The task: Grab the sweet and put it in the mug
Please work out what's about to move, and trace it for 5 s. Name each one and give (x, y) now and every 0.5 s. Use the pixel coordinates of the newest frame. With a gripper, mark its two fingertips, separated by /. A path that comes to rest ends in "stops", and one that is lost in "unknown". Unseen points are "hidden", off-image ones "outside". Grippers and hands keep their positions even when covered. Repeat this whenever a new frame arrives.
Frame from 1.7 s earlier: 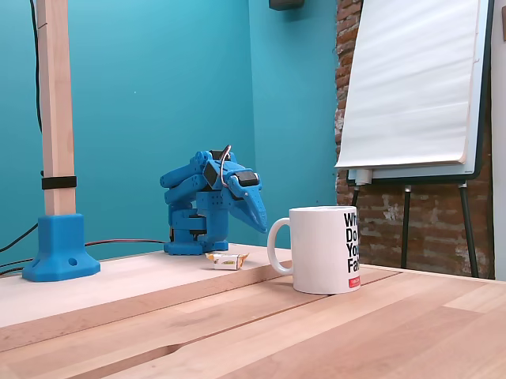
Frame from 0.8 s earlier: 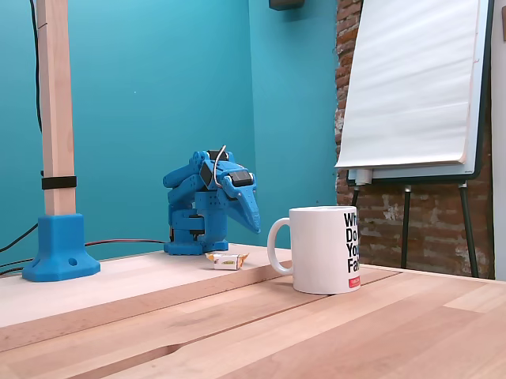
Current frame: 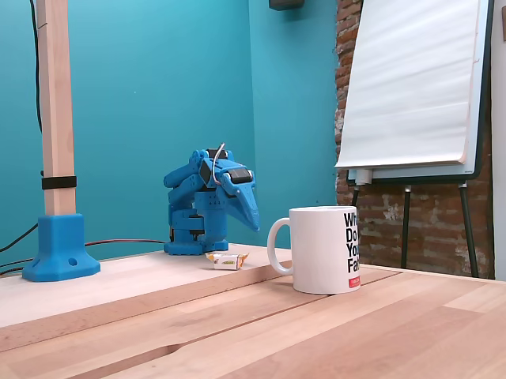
blue robot gripper: (259, 230)/(256, 231) (245, 224)/(245, 225) (231, 217)/(234, 218) (220, 214)/(224, 214) (220, 226)/(224, 226) (222, 239)/(226, 238) (219, 246)/(228, 244) (213, 249)/(229, 246) (221, 246)/(237, 244) (222, 251)/(238, 247) (221, 255)/(236, 252)

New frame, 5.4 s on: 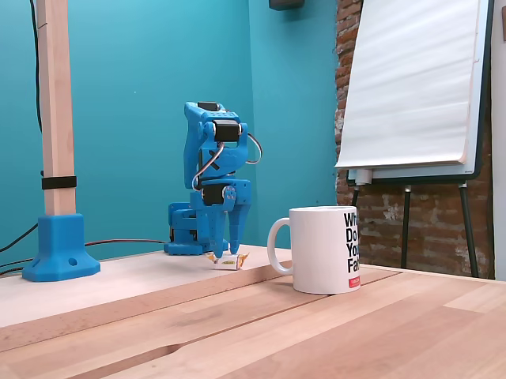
white and orange wrapped sweet: (227, 261) (228, 261) (230, 261) (231, 261) (231, 255) (251, 197) (304, 163) (311, 194) (310, 194) hidden hidden
blue robot gripper: (218, 258)/(234, 254) (219, 262)/(234, 258) (220, 266)/(233, 261) (221, 269)/(232, 265) (222, 265)/(233, 260) (243, 206)/(252, 201) (303, 170)/(305, 167) (308, 203)/(309, 199) (307, 201)/(310, 200) (300, 192)/(304, 194) (286, 182)/(287, 182)

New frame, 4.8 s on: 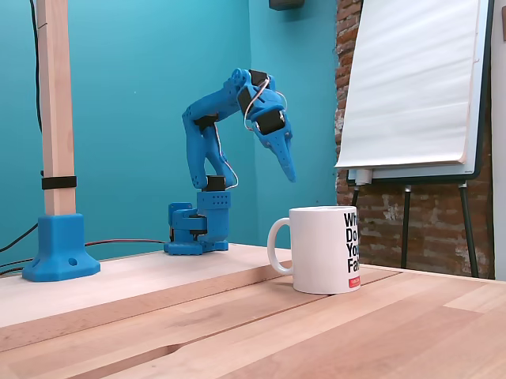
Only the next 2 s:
blue robot gripper: (293, 181)/(294, 181) (276, 185)/(277, 185) (277, 223)/(275, 225) (280, 225)/(278, 226) (282, 226)/(280, 228)

